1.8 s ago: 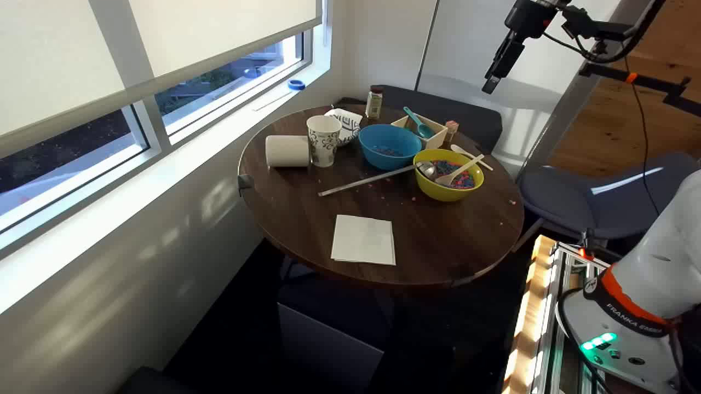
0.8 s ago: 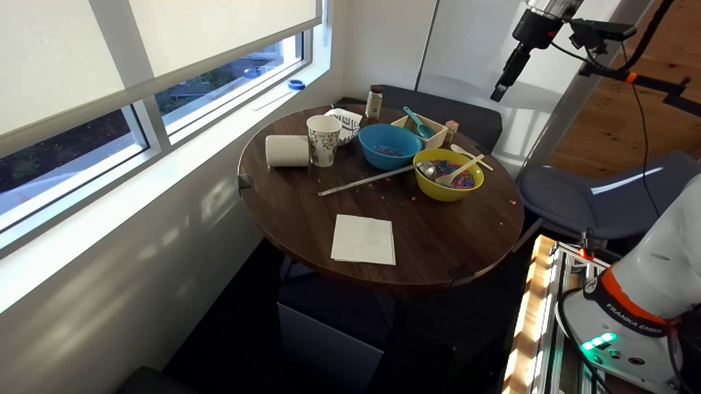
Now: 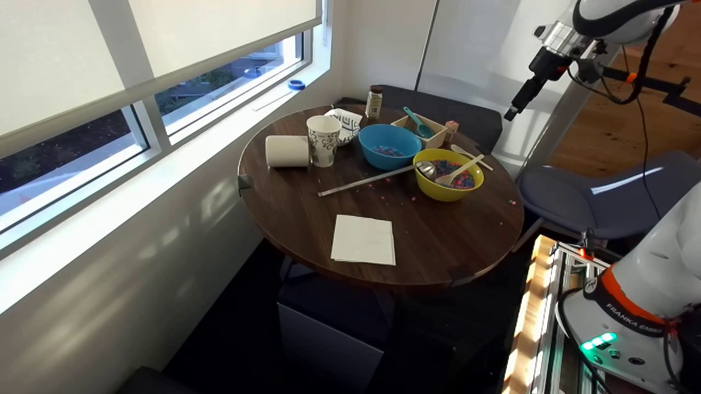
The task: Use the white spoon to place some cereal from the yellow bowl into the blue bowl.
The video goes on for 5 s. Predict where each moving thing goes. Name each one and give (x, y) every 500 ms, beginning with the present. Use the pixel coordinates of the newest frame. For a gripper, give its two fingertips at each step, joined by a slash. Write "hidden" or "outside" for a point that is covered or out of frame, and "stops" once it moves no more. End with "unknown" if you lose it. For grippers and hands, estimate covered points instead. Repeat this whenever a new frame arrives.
white plastic spoon: (469, 156) (469, 156) (469, 156) (469, 156) (476, 152) (482, 148) (491, 141) (515, 119) (498, 129) (484, 138) (481, 141)
gripper: (517, 111)/(508, 119) (506, 128)/(495, 135) (496, 146)/(484, 153) (479, 154)/(470, 160) (470, 156)/(468, 157) (467, 156)/(465, 157) (492, 140)/(491, 143) (516, 116)/(516, 121) (497, 129)/(499, 132) (484, 138)/(486, 141) (481, 140)/(484, 143)

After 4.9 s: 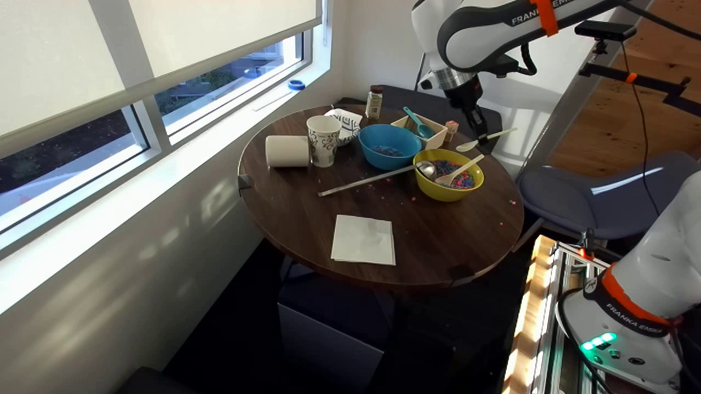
white plastic spoon: (482, 140) (473, 147) (466, 151) (459, 154) (453, 156) (447, 152) (443, 149) (438, 148) (435, 145) (434, 142) (433, 140)
gripper: (482, 139)/(484, 142) (473, 147)/(475, 150) (464, 151)/(466, 153) (460, 152)/(462, 154) (452, 156)/(454, 158) (446, 153)/(448, 155) (440, 149)/(444, 151) (436, 148)/(440, 150) (431, 147)/(435, 148) (428, 146)/(433, 147) (427, 141)/(432, 143)

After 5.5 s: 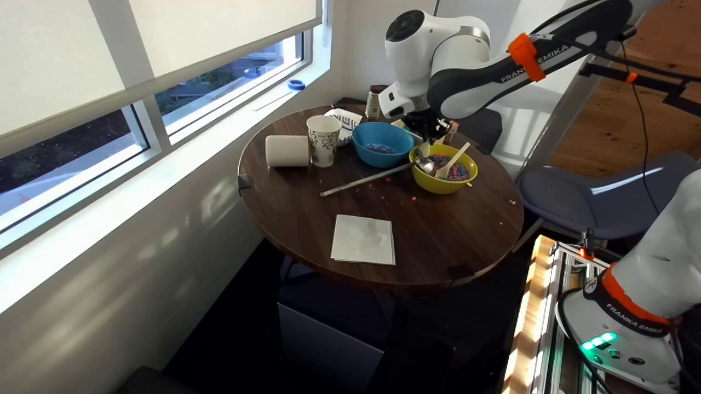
white plastic spoon: (432, 138) (429, 137) (428, 135) (429, 130) (429, 122) (416, 123) (407, 127) (407, 123) (409, 119) (410, 123) (410, 125)
gripper: (427, 139)/(432, 141) (426, 140)/(431, 141) (426, 140)/(431, 142) (426, 134)/(431, 136) (428, 120)/(433, 122) (414, 122)/(417, 125) (404, 128)/(407, 131) (408, 116)/(412, 119) (407, 100)/(411, 103) (392, 113)/(397, 115) (382, 114)/(387, 116)

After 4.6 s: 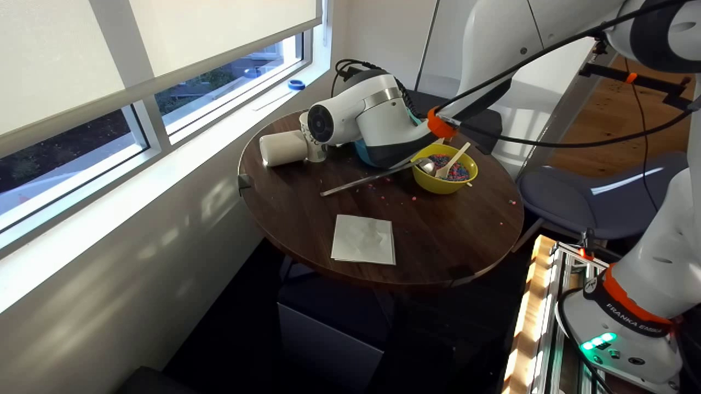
white plastic spoon: (410, 124) (410, 125) (410, 115) (412, 97) (455, 70) (489, 53) (493, 70) (491, 79) (488, 109) (483, 133) (478, 147)
gripper: (389, 114)/(394, 116) (381, 115)/(386, 116) (385, 108)/(390, 110) (412, 90)/(417, 93) (456, 59)/(460, 64) (488, 48)/(490, 53) (491, 70)/(492, 75) (488, 77)/(489, 82) (488, 110)/(489, 113) (484, 135)/(486, 138) (475, 147)/(477, 150)

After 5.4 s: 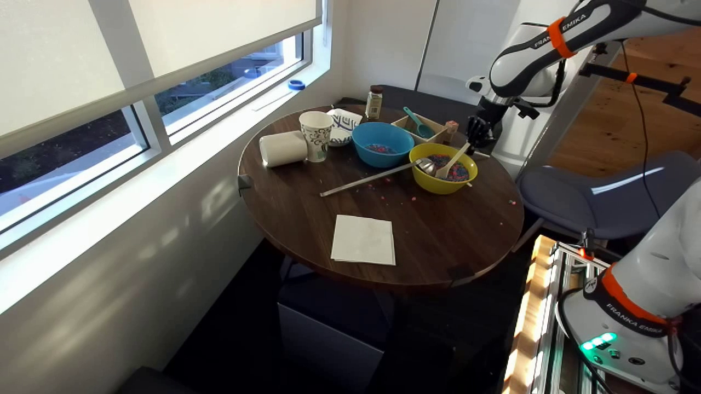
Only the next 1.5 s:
gripper: (467, 152)/(469, 155) (457, 143)/(464, 154) (448, 97)/(452, 117) (433, 34)/(428, 57)

